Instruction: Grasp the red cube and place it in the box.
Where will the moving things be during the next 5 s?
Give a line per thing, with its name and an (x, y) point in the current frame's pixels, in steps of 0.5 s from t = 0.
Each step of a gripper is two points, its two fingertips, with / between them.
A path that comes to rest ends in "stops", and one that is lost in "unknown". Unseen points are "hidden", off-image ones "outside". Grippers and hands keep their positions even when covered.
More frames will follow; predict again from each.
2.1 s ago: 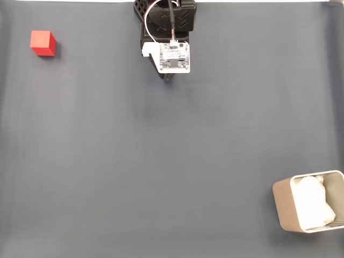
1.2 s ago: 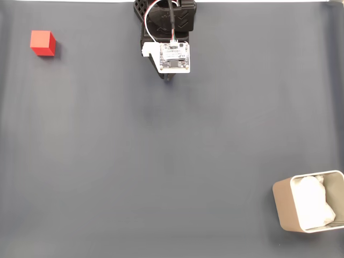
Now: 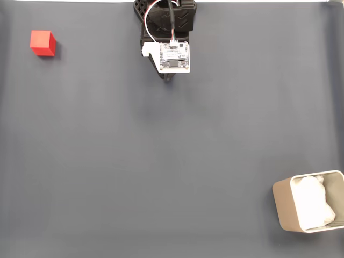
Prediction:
black robot gripper: (163, 78)/(168, 80) (165, 85)/(170, 87) (167, 92)/(173, 93) (169, 98)/(176, 99) (167, 104)/(174, 104) (133, 100)/(140, 103) (81, 84)/(86, 89) (33, 49)/(35, 52) (20, 24)/(19, 29) (26, 21)/(25, 35) (33, 18)/(31, 41)

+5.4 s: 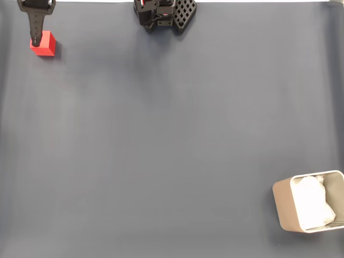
red cube: (43, 43) (43, 43) (43, 43) (43, 43) (43, 43) (43, 44) (43, 45) (43, 47) (42, 48) (39, 55) (32, 69)
black robot gripper: (39, 15)/(36, 45) (35, 19)/(30, 52) (33, 21)/(27, 55) (42, 26)/(37, 59) (44, 29)/(38, 62) (47, 33)/(43, 67) (46, 35)/(42, 69) (46, 37)/(42, 68) (45, 38)/(41, 62) (40, 45)/(38, 65) (32, 59)/(34, 80)

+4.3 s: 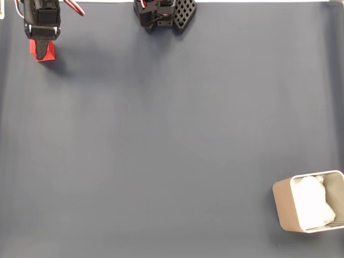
red cube: (42, 49) (35, 63) (28, 78) (49, 110) (120, 148) (205, 160) (269, 153) (293, 163) (314, 173) (324, 185) (324, 194)
black robot gripper: (44, 39)/(40, 59) (35, 53)/(36, 74) (26, 68)/(31, 89) (42, 101)/(60, 120) (106, 142)/(138, 150) (189, 161)/(221, 159) (254, 157)/(285, 145) (280, 168)/(309, 154) (303, 179)/(330, 163) (314, 192)/(340, 177) (314, 201)/(340, 186)

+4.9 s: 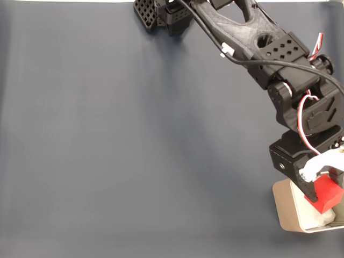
red cube: (324, 193) (324, 196) (325, 198) (324, 200) (319, 200) (310, 200) (305, 199) stops
black robot gripper: (314, 200)/(340, 186) (315, 203)/(340, 188) (316, 205)/(341, 190) (316, 207)/(341, 191) (316, 207)/(341, 189) (316, 207)/(343, 184) (318, 207)/(343, 180) (320, 209)/(343, 177) (320, 210)/(343, 178) (320, 210)/(333, 198) (294, 210)/(304, 207)

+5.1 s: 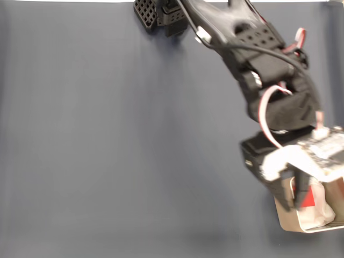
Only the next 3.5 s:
black robot gripper: (288, 210)/(297, 207) (219, 180)/(227, 179) (180, 137)/(188, 137) (166, 115)/(172, 116) (164, 99)/(170, 100) (163, 82)/(168, 84) (163, 80)/(167, 82) (162, 78)/(167, 80)

